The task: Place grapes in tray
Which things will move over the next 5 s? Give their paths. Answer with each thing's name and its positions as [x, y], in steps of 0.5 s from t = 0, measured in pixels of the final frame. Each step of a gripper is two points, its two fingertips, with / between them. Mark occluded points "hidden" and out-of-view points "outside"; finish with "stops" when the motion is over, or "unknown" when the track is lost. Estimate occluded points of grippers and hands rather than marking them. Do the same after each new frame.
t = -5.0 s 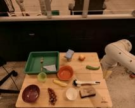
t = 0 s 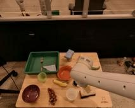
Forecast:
robot's right gripper: [88, 91]/[74, 79] [86, 92]/[72, 81] [83, 94]/[69, 83] [81, 96]/[67, 85] [81, 98]/[66, 87] [80, 101]/[65, 89] [79, 103]/[64, 91] [78, 106]/[64, 93] outside/[63, 95] outside/[62, 96] outside/[60, 97]

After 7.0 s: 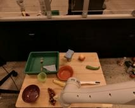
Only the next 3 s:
robot's right gripper: outside/[54, 98] outside/[50, 96] [59, 107]/[47, 95] [58, 105]/[44, 95] [57, 103]/[43, 94] [57, 102]/[44, 93] [56, 101]/[46, 95]

